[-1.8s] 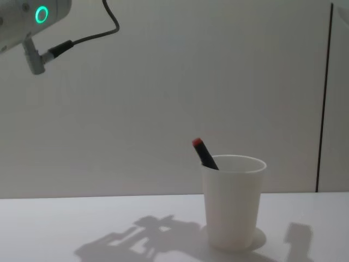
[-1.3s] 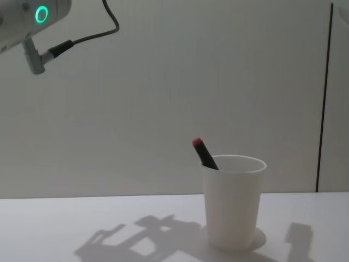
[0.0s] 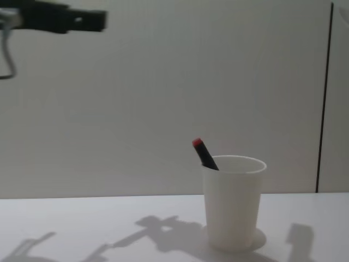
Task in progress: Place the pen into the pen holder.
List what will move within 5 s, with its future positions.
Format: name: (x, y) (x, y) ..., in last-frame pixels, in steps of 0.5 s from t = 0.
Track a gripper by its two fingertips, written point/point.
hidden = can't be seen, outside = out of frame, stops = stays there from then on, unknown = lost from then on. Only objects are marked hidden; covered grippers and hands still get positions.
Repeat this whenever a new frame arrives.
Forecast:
black pen: hidden (138, 2) (192, 21) (233, 53) (222, 73) (225, 89) (226, 147) (225, 184) stops
black marker with red end: (220, 188) (220, 188) (220, 188) (220, 188) (220, 188) (220, 188) (219, 185) (224, 187) (228, 190) stops
left gripper: (104, 21)/(48, 12) (2, 11)/(0, 5) outside outside outside outside outside outside outside outside outside
right gripper: outside outside outside (222, 23)/(227, 26) (209, 49)/(214, 51) (211, 67)/(216, 69) (216, 75)/(226, 78) (213, 77)/(240, 84) (210, 74)/(254, 84) (258, 51)/(302, 63) (310, 31)/(339, 47)

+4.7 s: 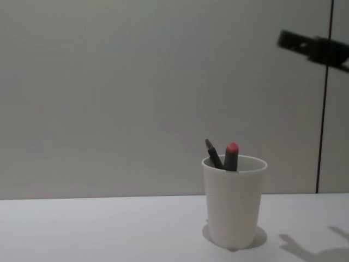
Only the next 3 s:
left gripper: outside outside outside (77, 98)/(22, 81) (122, 117)/(69, 99) (160, 131)/(109, 114) (173, 135)/(122, 117)
right gripper: (282, 39)/(325, 53) (329, 26)/(348, 44) (314, 81)/(348, 93) (305, 126)/(348, 125) (302, 144)/(348, 138) stops

